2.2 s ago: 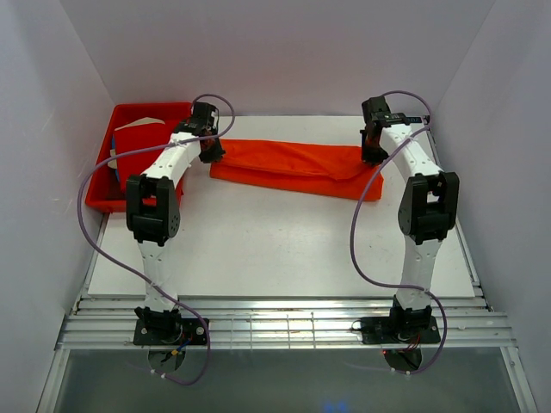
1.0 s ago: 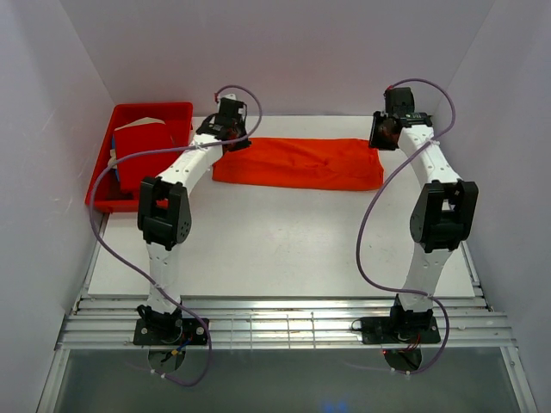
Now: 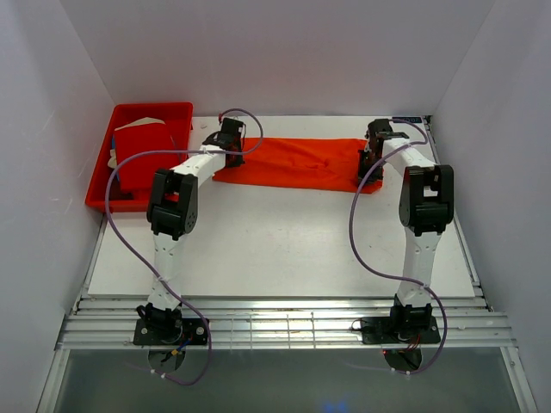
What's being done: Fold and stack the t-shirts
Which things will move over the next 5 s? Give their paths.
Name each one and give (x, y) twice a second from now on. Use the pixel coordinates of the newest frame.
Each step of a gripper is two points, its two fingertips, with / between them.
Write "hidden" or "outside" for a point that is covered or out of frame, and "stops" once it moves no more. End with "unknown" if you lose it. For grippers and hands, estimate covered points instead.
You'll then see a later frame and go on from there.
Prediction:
orange t-shirt: (298, 163) (295, 162) (295, 177) (294, 194) (294, 205) stops
robot's left gripper: (233, 164)/(233, 164) (225, 173)/(225, 173) (243, 215)/(243, 215) (261, 250)/(261, 250) (287, 264)/(287, 264) (314, 251)/(314, 251) (304, 195)/(304, 195) (285, 179)/(285, 179) (273, 217)/(273, 217) (273, 222)/(273, 222) (276, 227)/(276, 227)
robot's right gripper: (360, 186)/(360, 186) (361, 181)/(361, 181) (362, 170)/(363, 170) (355, 162)/(355, 162) (338, 152)/(339, 153) (328, 134)/(330, 136) (333, 126)/(342, 128) (326, 207)/(326, 207) (322, 230)/(323, 230) (316, 222)/(316, 222) (313, 223)/(313, 223)

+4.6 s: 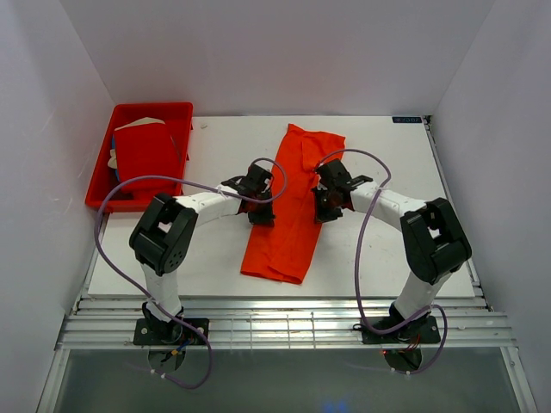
orange t-shirt: (294, 205) (295, 205) (299, 203) (303, 202) (304, 202) stops
robot's left gripper: (273, 225)/(273, 225) (278, 229)/(278, 229) (282, 231)/(282, 231) (289, 224)/(289, 224) (286, 200)/(293, 199) (282, 207)/(290, 206) stops
robot's right gripper: (315, 222)/(315, 222) (314, 222)/(314, 222) (324, 221)/(324, 221) (330, 217)/(330, 216) (303, 222)/(314, 219) (295, 253)/(307, 249) (296, 267)/(302, 264) (298, 269)/(300, 268) (302, 271)/(303, 271) (306, 277)/(306, 277) (301, 278)/(305, 276)

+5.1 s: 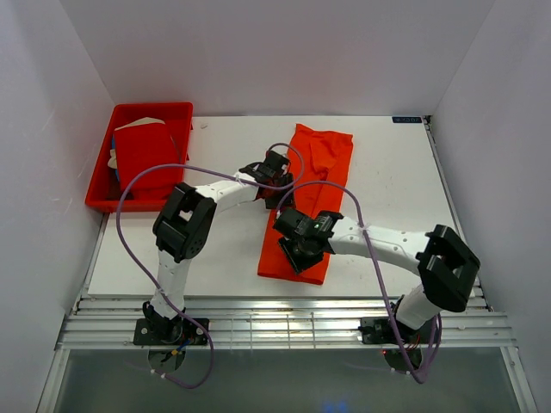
orange t-shirt: (307, 205) (306, 205) (306, 205) (306, 205) (306, 205) (306, 205) (308, 203) (313, 194) (315, 179) (316, 170) (317, 163)
robot's left gripper: (282, 208)/(294, 206) (258, 206)/(275, 206) (248, 237)/(264, 237) (257, 259)/(272, 259) (251, 271)/(267, 271) (259, 267)/(268, 267) (264, 270)/(264, 270) (286, 237)/(286, 237) (286, 203)/(286, 203) (298, 173)/(298, 173) (297, 161)/(297, 161)
robot's right gripper: (295, 272)/(305, 266) (305, 272)/(319, 266) (314, 278)/(329, 274) (313, 277)/(324, 275) (314, 277)/(323, 275) (315, 277)/(321, 275) (322, 278)/(322, 278) (315, 255)/(316, 255) (329, 216)/(329, 216) (334, 189)/(334, 189) (341, 178)/(341, 178)

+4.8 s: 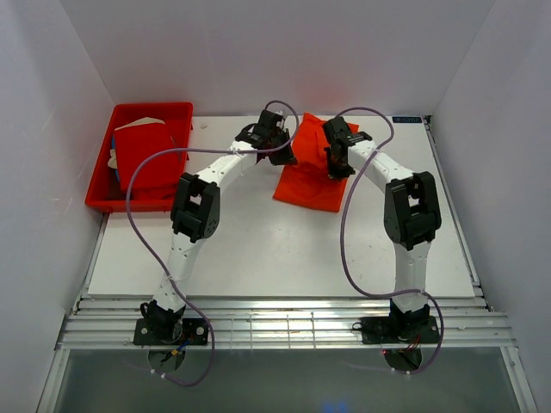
orange t-shirt: (317, 164) (318, 160) (318, 159) (318, 159) (318, 164) (318, 181) (319, 188) (318, 191) (316, 197) (316, 198) (313, 204)
robot's left gripper: (296, 163)/(296, 163) (288, 156)/(303, 153) (296, 135)/(300, 134) (322, 185)/(322, 185) (313, 202)/(313, 202) (311, 224)/(311, 224) (309, 238)/(309, 238) (314, 247)/(314, 247) (301, 207)/(301, 207) (290, 218)/(290, 218) (290, 230)/(290, 230)
robot's right gripper: (338, 180)/(339, 180) (341, 165)/(347, 165) (347, 145)/(348, 145) (325, 168)/(325, 168) (322, 170)/(322, 170) (323, 179)/(323, 179) (325, 193)/(325, 193) (323, 194)/(323, 194) (321, 200)/(321, 200) stops

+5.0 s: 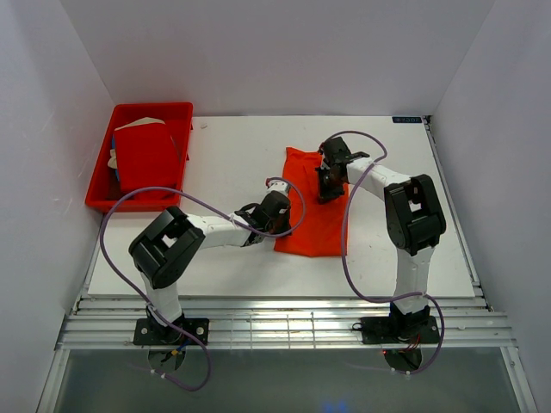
orange t-shirt: (313, 204) (312, 207) (312, 207) (312, 207) (312, 207) (312, 207) (312, 209) (310, 220) (310, 205) (305, 196) (305, 186)
robot's left gripper: (290, 230)/(290, 230) (284, 228)/(284, 228) (265, 233)/(290, 233) (267, 247)/(289, 245) (271, 247)/(292, 245) (275, 247)/(289, 245) (285, 249)/(285, 249) (277, 258)/(277, 258) (285, 214)/(285, 214) (280, 211)/(280, 211) (279, 199)/(279, 199)
robot's right gripper: (321, 201)/(321, 201) (322, 193)/(330, 192) (335, 239)/(355, 239) (335, 249)/(354, 251) (332, 251)/(348, 253) (332, 252)/(344, 253) (336, 254)/(336, 254) (337, 259)/(337, 259) (330, 229)/(330, 229) (330, 224)/(331, 224) (326, 208)/(326, 208)

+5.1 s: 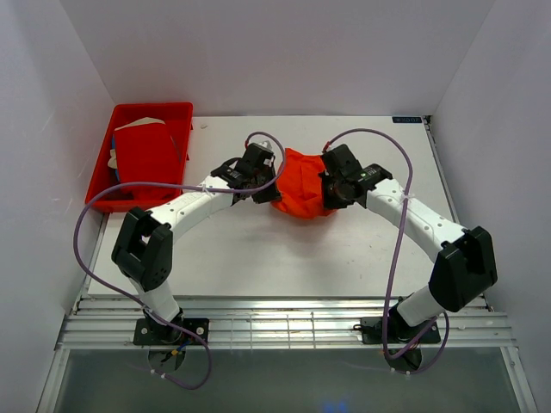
orange t-shirt: (305, 184) (298, 206) (293, 216) (295, 209) (297, 198) (303, 189) stops
robot's left gripper: (280, 198)/(280, 198) (268, 232)/(268, 232) (271, 234)/(271, 234) (272, 218)/(272, 218) (274, 203)/(274, 203) (260, 135)/(283, 125) (264, 167)/(285, 161) (258, 179)/(278, 171) (274, 178)/(285, 171) (284, 190)/(292, 184) (283, 192)/(290, 187)
robot's right gripper: (325, 206)/(326, 206) (325, 235)/(326, 235) (317, 239)/(317, 239) (318, 220)/(319, 220) (323, 202)/(324, 202) (321, 145)/(346, 146) (318, 153)/(330, 152) (311, 187)/(311, 187) (323, 177)/(324, 177) (332, 183)/(355, 188) (323, 190)/(341, 196)

